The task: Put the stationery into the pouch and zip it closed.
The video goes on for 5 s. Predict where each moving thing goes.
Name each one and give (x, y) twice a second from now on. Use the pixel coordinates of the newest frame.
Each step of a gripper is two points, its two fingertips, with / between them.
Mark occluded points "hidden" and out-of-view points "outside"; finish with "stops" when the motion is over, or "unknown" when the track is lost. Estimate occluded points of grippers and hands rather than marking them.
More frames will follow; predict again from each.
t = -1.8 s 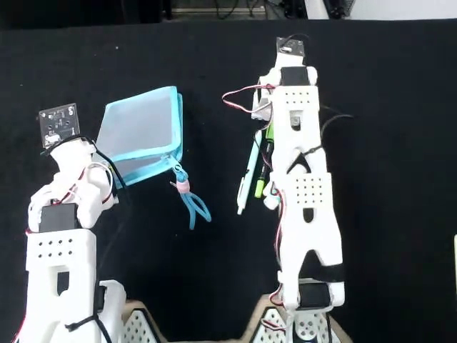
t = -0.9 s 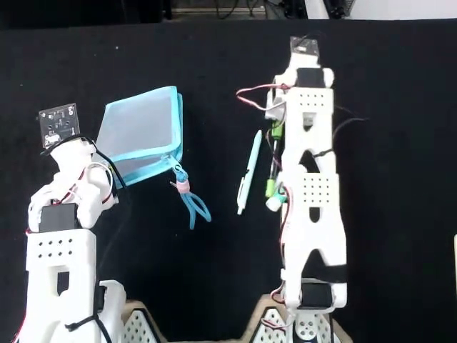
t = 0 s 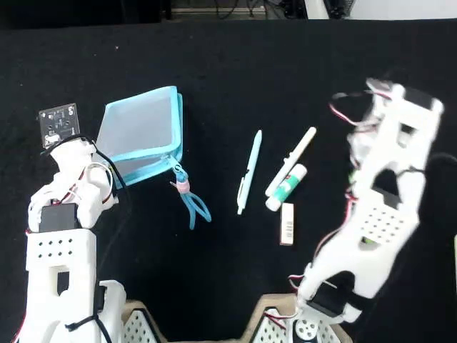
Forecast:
blue mesh zipper pouch: (141, 137) (141, 137) (141, 137) (141, 137) (140, 145) (140, 148) (143, 142) stops
green and black marker: (361, 203) (396, 257) (391, 261) (393, 262) (395, 262) (397, 248) (371, 207) (263, 191) (186, 179) (167, 166) (166, 163)
left gripper: (102, 172)/(107, 169) (102, 172)/(107, 169) (102, 172)/(107, 169) (102, 172)/(107, 169) (100, 181)/(105, 178) (99, 182)/(104, 180) (104, 175)/(109, 173) stops
right gripper: (349, 166)/(361, 163) (381, 220)/(393, 217) (373, 223)/(386, 219) (378, 225)/(390, 222) (383, 224)/(396, 221) (387, 205)/(401, 202) (365, 165)/(382, 163) (256, 165)/(276, 156) (184, 178)/(201, 159) (170, 170)/(183, 156) (174, 169)/(187, 156)

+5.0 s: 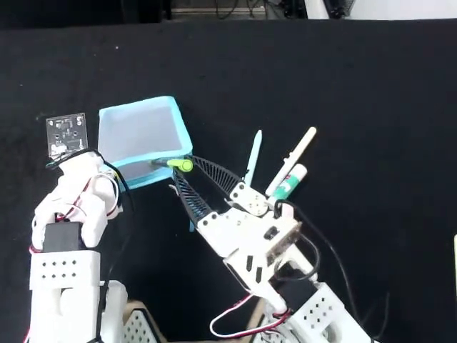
green and black marker: (166, 163) (149, 174) (132, 159) stops
light blue pen: (249, 172) (249, 172) (249, 172) (249, 172) (249, 172) (249, 172) (249, 172) (254, 179) (262, 180) (262, 190) (261, 198)
right gripper: (174, 169)/(187, 156) (164, 196)/(174, 180) (163, 190)/(187, 164) (226, 154)/(253, 144) (259, 135)/(286, 134) (250, 138)/(273, 139) (253, 138)/(269, 141) (255, 140)/(266, 141) (261, 137)/(270, 137) (257, 148)/(266, 147) (253, 157)/(263, 156)

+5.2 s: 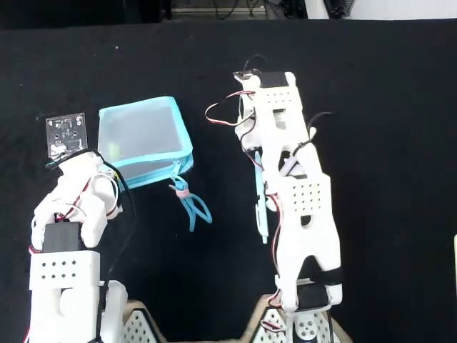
light blue pen: (261, 198) (261, 198) (261, 198) (264, 194) (262, 174) (233, 167) (196, 165) (180, 169) (165, 173) (154, 171) (148, 160)
right gripper: (253, 157)/(263, 156) (255, 161)/(266, 160) (255, 159)/(264, 158) (255, 153)/(264, 151) (253, 132)/(264, 130) (227, 139)/(241, 133) (197, 158)/(210, 146) (184, 172)/(197, 160) (172, 185)/(184, 174) (176, 187)/(189, 176) (205, 170)/(223, 160)

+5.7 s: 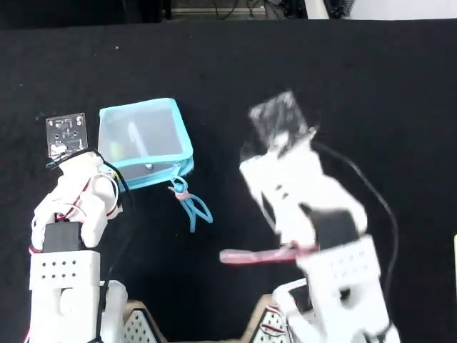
white pen: hidden (291, 162) (291, 162) (288, 166) (278, 185) (267, 204) (260, 221) (261, 218) (259, 210) (233, 200) (206, 191)
right gripper: (245, 146)/(270, 137) (292, 134)/(320, 134) (297, 135)/(319, 140) (296, 138)/(313, 143) (278, 154)/(292, 157) (260, 170)/(272, 170) (246, 186)/(256, 183) (248, 182)/(258, 179) (245, 172)/(255, 169) (222, 176)/(234, 169) (200, 180)/(213, 168)

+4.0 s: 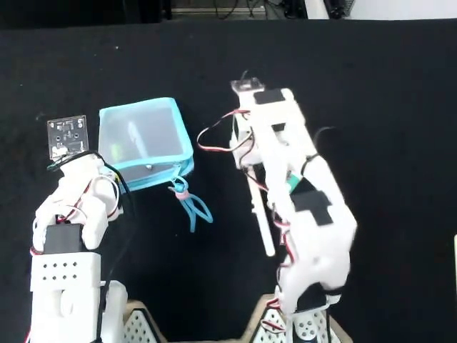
white pen: (259, 210) (233, 200) (206, 191) (180, 186) (165, 187) (167, 185) (166, 187) (169, 183) (159, 178) (155, 178) (158, 177)
right gripper: (245, 172)/(255, 169) (222, 176)/(234, 169) (200, 180)/(213, 168) (174, 185)/(186, 171) (156, 187)/(167, 176) (158, 186)/(169, 174) (156, 189)/(166, 177) (158, 184)/(171, 171) (143, 177)/(154, 164) (137, 176)/(146, 163) (143, 176)/(151, 162)

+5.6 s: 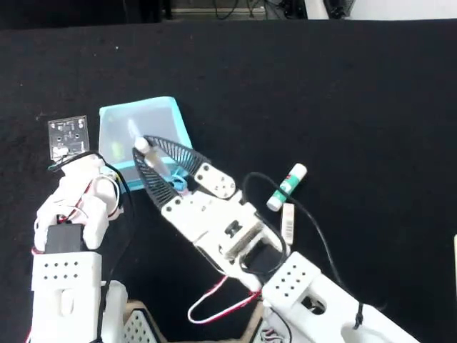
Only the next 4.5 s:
green and black marker: (130, 158) (130, 158) (129, 158) (125, 157) (125, 157) (123, 156) (121, 155) (121, 154) (121, 154) (121, 145)
light blue pen: (140, 144) (139, 144) (134, 141) (125, 140) (125, 140) (123, 138) (122, 137) (121, 136) (121, 136) (126, 134)
white pen: (154, 159) (163, 169) (158, 176) (154, 184) (150, 182) (141, 182) (132, 182) (132, 184) (139, 189) (144, 171)
left gripper: (105, 175)/(110, 172) (105, 175)/(110, 172) (105, 175)/(110, 172) (105, 175)/(110, 172) (105, 175)/(110, 172) (105, 175)/(110, 172) (104, 175)/(109, 172) (105, 175)/(110, 172) (105, 175)/(110, 172) (104, 161)/(109, 159)
right gripper: (134, 149)/(145, 136) (152, 168)/(163, 156) (157, 184)/(168, 173) (170, 203)/(181, 190) (165, 198)/(178, 184) (149, 197)/(162, 183) (133, 197)/(146, 183) (136, 199)/(148, 185) (151, 204)/(164, 189) (161, 194)/(172, 179)

